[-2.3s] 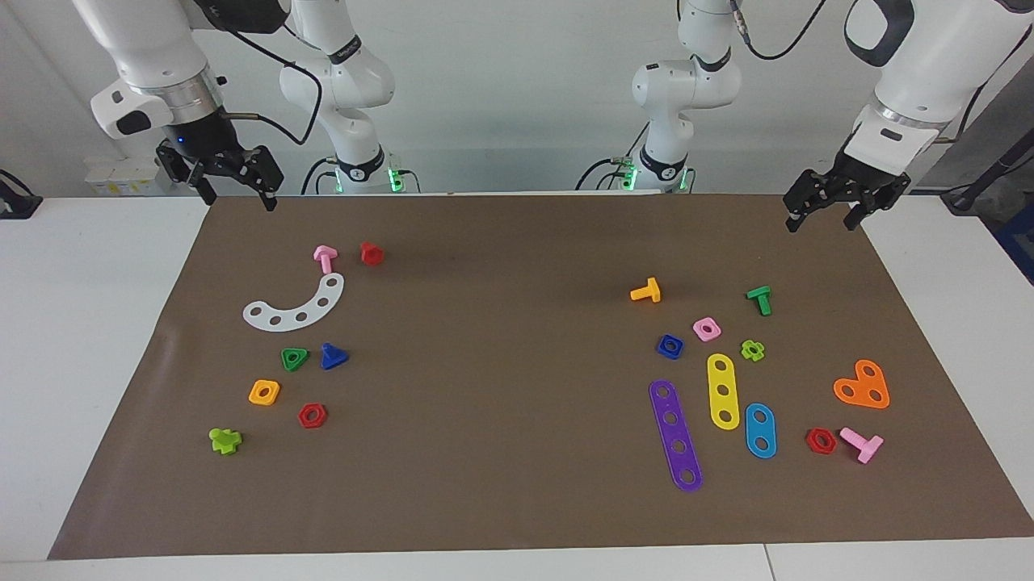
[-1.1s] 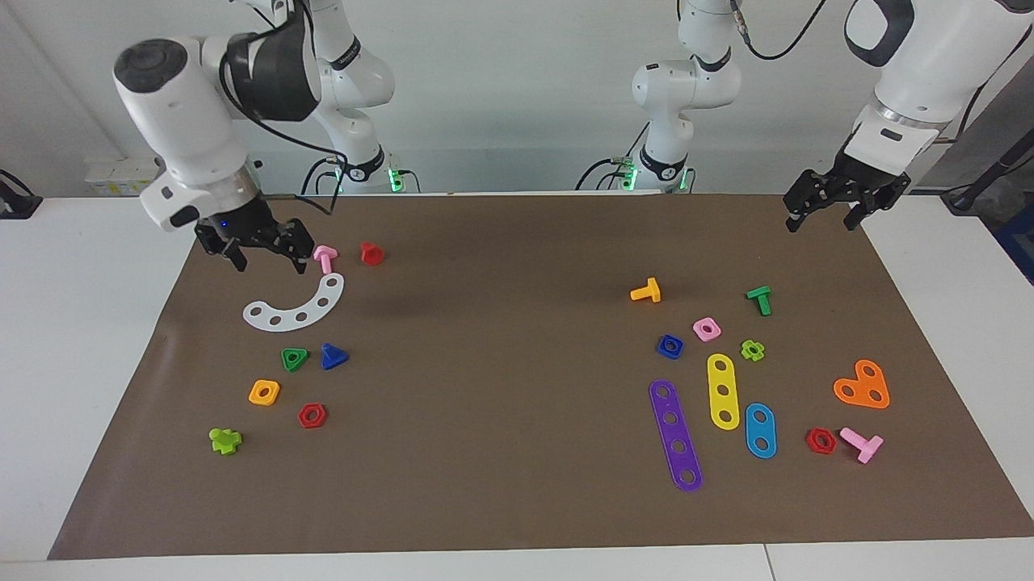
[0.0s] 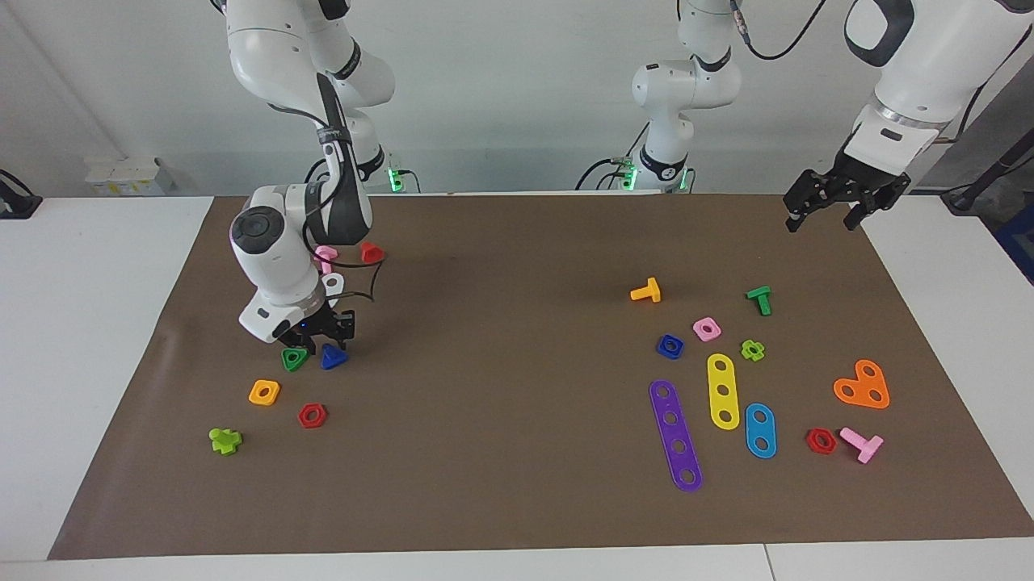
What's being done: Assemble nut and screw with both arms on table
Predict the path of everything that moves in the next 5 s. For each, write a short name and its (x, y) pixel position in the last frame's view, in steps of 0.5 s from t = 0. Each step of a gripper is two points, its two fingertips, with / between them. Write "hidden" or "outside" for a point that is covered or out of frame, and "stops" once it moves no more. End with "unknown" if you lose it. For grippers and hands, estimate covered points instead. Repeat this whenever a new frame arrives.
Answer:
blue triangular-head screw: (333, 357) (333, 357) (333, 357) (340, 351) (371, 341) (450, 330) (513, 332) (532, 342) stops
robot's left gripper: (795, 226)/(850, 224) (795, 226)/(850, 224) (795, 226)/(850, 224) (795, 226)/(850, 224) (795, 226)/(850, 224) (795, 226)/(850, 224) (795, 226)/(850, 224) (795, 226)/(850, 224) (794, 227)/(848, 224) (781, 227)/(836, 225) (773, 229)/(827, 228)
robot's right gripper: (313, 351)/(342, 346) (317, 355)/(340, 352) (325, 357)/(335, 356) (323, 357)/(332, 356) (370, 335)/(381, 335) (479, 330)/(490, 331) (530, 331)/(540, 332) (525, 343)/(534, 344) (517, 344)/(540, 347) (450, 323)/(498, 333) (306, 290)/(361, 299)

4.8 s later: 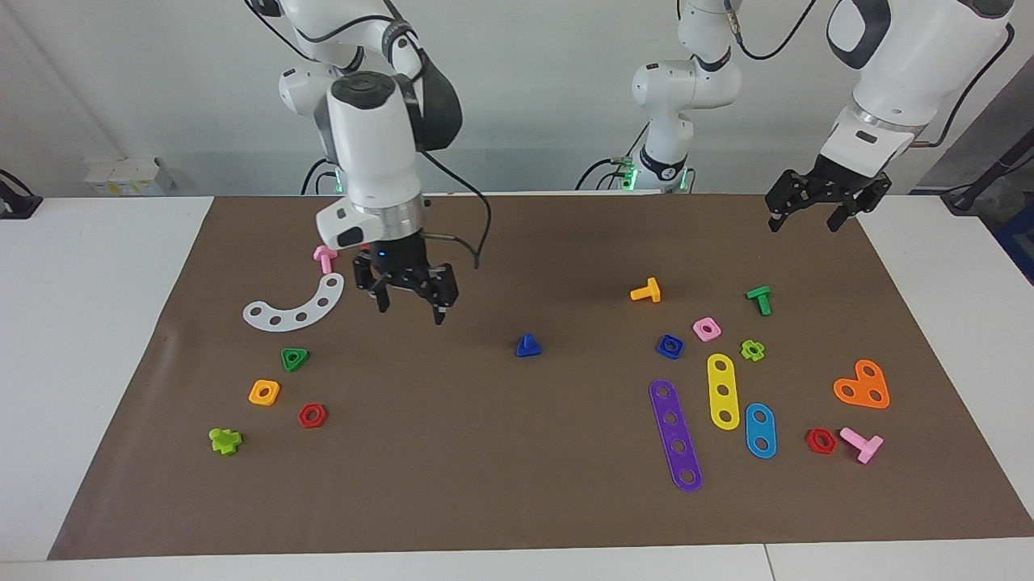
robot's left gripper: (777, 226)/(832, 225) (752, 239)/(805, 240) (702, 287)/(753, 290) (666, 327)/(710, 331) (647, 336)/(687, 343) (649, 336)/(687, 348) (650, 334)/(685, 346) (651, 334)/(682, 345) (653, 336)/(679, 345) (657, 340)/(678, 347) (660, 343)/(681, 350)
robot's right gripper: (362, 305)/(414, 316) (249, 258)/(304, 265) (214, 209)/(271, 216) (215, 210)/(272, 218) (216, 211)/(273, 218) (205, 212)/(262, 219) stops

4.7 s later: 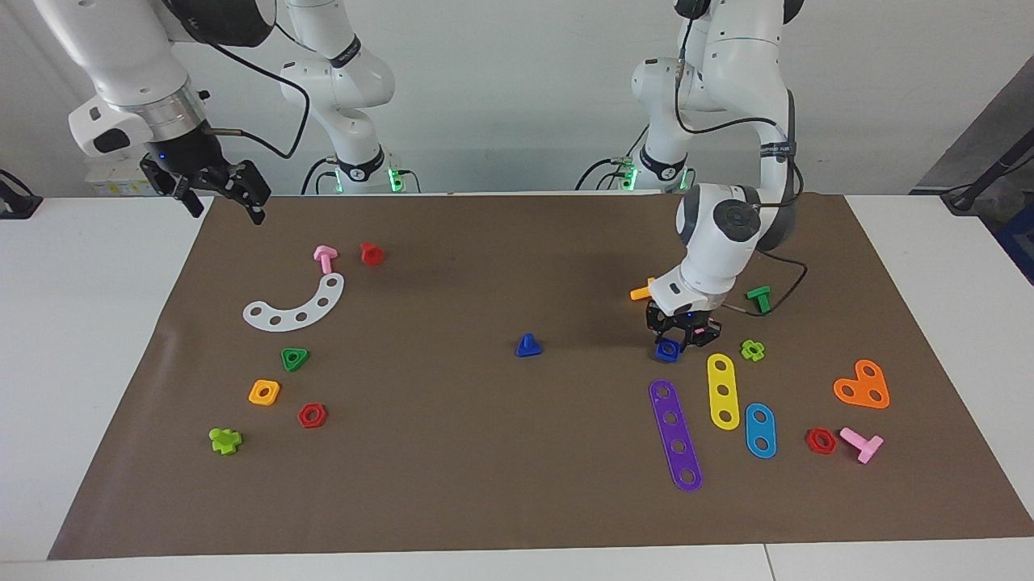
blue square nut: (667, 350) (666, 350) (613, 339) (559, 327) (542, 329) (530, 333) stops
robot's left gripper: (659, 341)/(680, 349) (650, 342)/(672, 347) (592, 334)/(614, 336) (528, 318)/(550, 319) (515, 322)/(537, 321) (517, 327)/(539, 326) stops

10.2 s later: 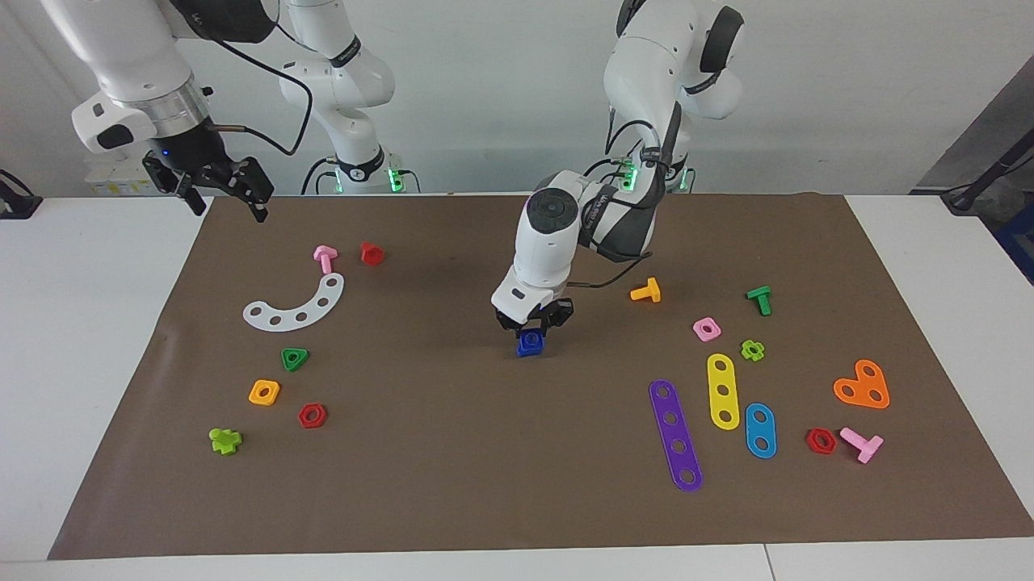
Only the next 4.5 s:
robot's left gripper: (518, 336)/(540, 334) (517, 334)/(539, 332) (515, 336)/(537, 333) (518, 333)/(539, 329) (516, 334)/(538, 331) (517, 339)/(538, 335) (505, 337)/(548, 330) (606, 318)/(652, 305) (740, 272)/(788, 264) (765, 241)/(817, 236)

